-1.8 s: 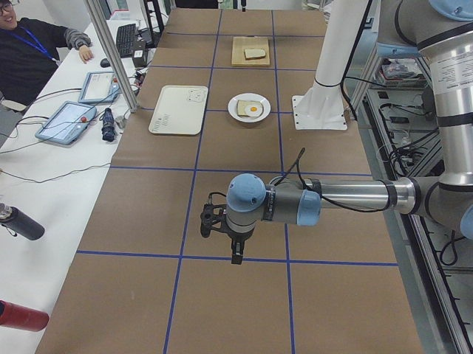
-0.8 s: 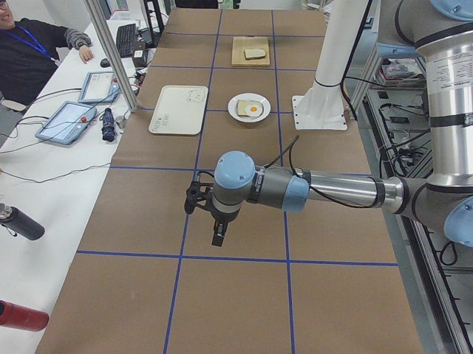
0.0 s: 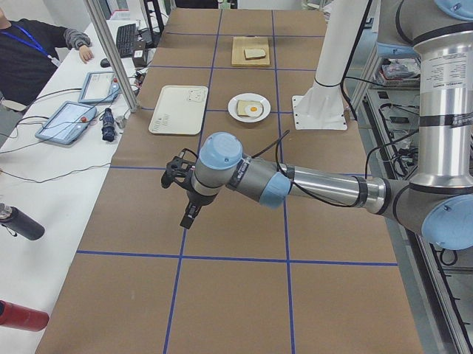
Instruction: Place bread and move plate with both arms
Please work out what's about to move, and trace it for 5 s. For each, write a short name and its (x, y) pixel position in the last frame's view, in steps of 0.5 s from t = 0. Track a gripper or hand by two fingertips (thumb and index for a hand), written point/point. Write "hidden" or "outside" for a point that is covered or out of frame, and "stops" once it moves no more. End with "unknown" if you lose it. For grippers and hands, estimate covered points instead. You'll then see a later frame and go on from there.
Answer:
green-handled reacher stick: hidden hidden hidden (9, 42) (24, 33) (30, 21) (33, 8) hidden hidden hidden hidden
hand on the right: (81, 58)/(86, 63) (81, 58)/(86, 63) (81, 58)/(86, 63) (55, 39)/(57, 44) (32, 16)/(26, 19) (30, 10)/(23, 12) (33, 8)/(27, 9) (39, 3)/(35, 2) (45, 2)/(42, 1) stops
hand on the left: outside outside outside outside (21, 55)/(33, 61) (27, 71)/(35, 77) (34, 92)/(38, 96) stops
robot's left gripper: (186, 223)/(198, 199) (188, 225)/(200, 201) (192, 228)/(204, 203) (197, 231)/(209, 207) stops
robot's right gripper: (233, 10)/(230, 4) (236, 22)/(235, 18) (241, 37)/(242, 33) (245, 49)/(246, 45) (248, 52)/(248, 48) (248, 52)/(248, 48) (248, 53)/(248, 51) (249, 54)/(249, 53) (249, 53)/(249, 53) (248, 48)/(248, 48) (246, 48)/(246, 48)

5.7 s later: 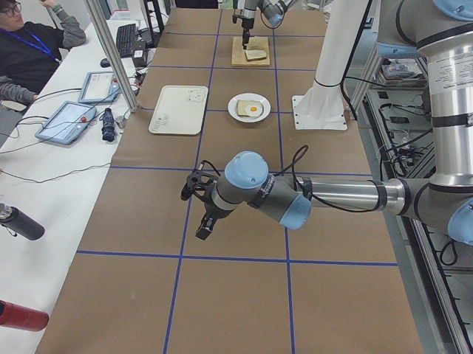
plain bread slice: (256, 55) (256, 55) (256, 55) (256, 55) (256, 55) (254, 52) (250, 48) (245, 57) (239, 77) (243, 88) (249, 98)
green-handled reacher stick: (50, 13) (48, 13) (46, 13) (45, 12) (42, 10) stops
hand on the right: (44, 4)/(40, 1) (43, 4)/(38, 2) (41, 5)/(36, 3) (41, 6)/(35, 3) (41, 6)/(35, 5) (42, 6)/(35, 6) (42, 5)/(35, 6) (44, 4)/(37, 5) (47, 3)/(40, 2) (52, 3)/(46, 1) (57, 2)/(51, 1)
robot's left gripper: (199, 233)/(211, 208) (199, 233)/(211, 208) (199, 233)/(211, 209) (199, 233)/(211, 209) (199, 234)/(211, 209) (200, 234)/(211, 209) (201, 234)/(212, 210) (203, 232)/(213, 207) (209, 236)/(217, 209) (211, 241)/(219, 214) (213, 243)/(220, 216)
robot's right gripper: (245, 51)/(244, 47) (247, 54)/(246, 52) (248, 56)/(247, 53) (249, 55)/(248, 54) (249, 54)/(249, 53) (248, 47)/(248, 47) (245, 39)/(245, 39) (233, 45)/(233, 45) (232, 68)/(232, 69) (244, 90)/(244, 90) (246, 96)/(246, 96)

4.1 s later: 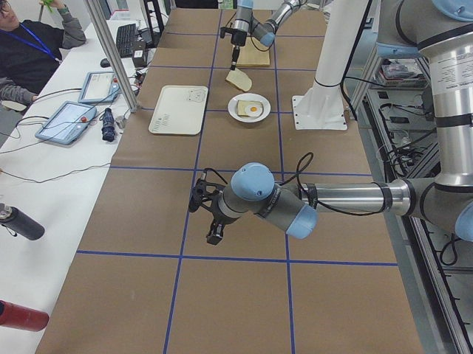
plain bread slice: (239, 80) (244, 89) (249, 99) (252, 105) stops
green-handled reacher stick: (43, 7) (42, 7) (41, 7) (40, 6) (40, 3) (54, 3) (60, 5) (58, 5) (55, 4) hidden hidden
hand on the right: (47, 3)/(41, 2) (52, 3)/(46, 1) (57, 2)/(52, 0) (61, 4)/(56, 1) (63, 7)/(58, 3) (66, 9)/(60, 6) (64, 8)/(58, 5) (61, 5)/(54, 3) (58, 3)/(51, 1) (56, 2)/(51, 0) (53, 2)/(50, 0)
robot's left gripper: (209, 237)/(217, 210) (212, 241)/(219, 215) (213, 243)/(220, 216) (213, 242)/(220, 215) (213, 241)/(220, 214) (210, 217)/(217, 191) (211, 176)/(219, 153) (213, 144)/(217, 123) (226, 125)/(228, 105) (238, 129)/(240, 112) (248, 129)/(249, 115)
robot's right gripper: (233, 71)/(233, 72) (245, 91)/(244, 91) (246, 96)/(246, 96) (243, 96)/(243, 96) (231, 86)/(229, 85) (212, 58)/(213, 56) (210, 41)/(210, 35) (225, 25)/(223, 18) (238, 13)/(236, 7) (245, 8)/(243, 1) (245, 7)/(243, 0)

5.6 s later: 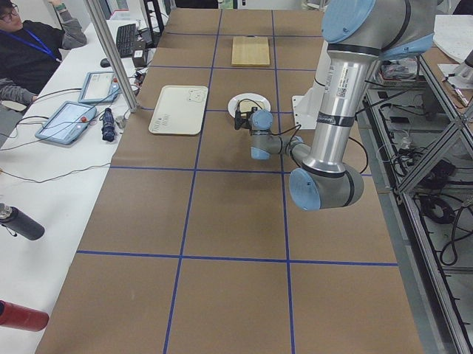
plain bread slice: (251, 108) (251, 108) (251, 108) (251, 107) (251, 101) (234, 98) (212, 96) (190, 93) (181, 95) (178, 98) (178, 101)
white round plate: (249, 108) (249, 108) (249, 108) (250, 106) (250, 103) (232, 100) (210, 98) (189, 96) (180, 98) (177, 101) (176, 104)
bread slice with fried egg: (250, 109) (250, 109) (250, 109) (250, 108) (251, 103) (233, 101) (211, 99) (189, 96) (181, 99) (178, 102) (177, 105)
robot's left gripper: (251, 125)/(251, 118) (252, 124)/(252, 118) (255, 123)/(255, 116) (256, 120)/(256, 118) (256, 113)/(256, 112) (248, 103)/(248, 103) (230, 97)/(230, 96) (205, 97)/(205, 96) (193, 102)/(193, 102) (193, 105)/(191, 102) (200, 111)/(194, 96)

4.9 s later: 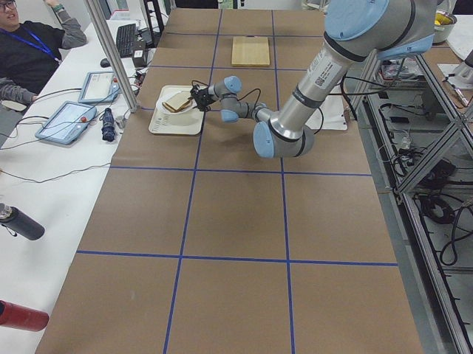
green-handled reacher stick: hidden hidden hidden hidden (42, 1) (44, 6) (45, 10) (38, 9) (35, 16) (32, 23) (30, 27)
hand on the right: (47, 1)/(44, 0) (47, 2)/(44, 0) (47, 3)/(44, 0) (48, 3)/(45, 1) (48, 3)/(44, 1) (46, 3)/(42, 1) (43, 4)/(38, 3) (40, 7)/(34, 7) (35, 16)/(29, 18) (30, 25)/(25, 30) (27, 29)/(22, 34)
hand on the left: (35, 96)/(38, 99) (35, 96)/(38, 99) (35, 96)/(38, 99) (35, 96)/(38, 99) (35, 96)/(38, 99) (35, 96)/(38, 99) (35, 96)/(38, 99) (35, 96)/(38, 99) (32, 79)/(37, 82) (28, 62)/(35, 65) (26, 53)/(35, 56)
robot's left gripper: (198, 110)/(192, 97) (209, 112)/(204, 96) (213, 125)/(217, 110) (197, 139)/(208, 129) (173, 169)/(190, 158) (180, 212)/(195, 195) (207, 245)/(218, 221) (222, 255)/(231, 230) stops

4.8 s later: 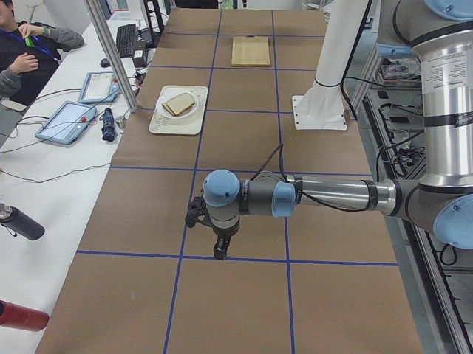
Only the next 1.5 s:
hand on the right: (27, 29)/(22, 36) (27, 28)/(22, 32) (27, 27)/(21, 28) (27, 27)/(21, 26)
robot's left gripper: (224, 254)/(232, 229) (224, 254)/(233, 228) (228, 256)/(236, 230) (233, 261)/(240, 234)

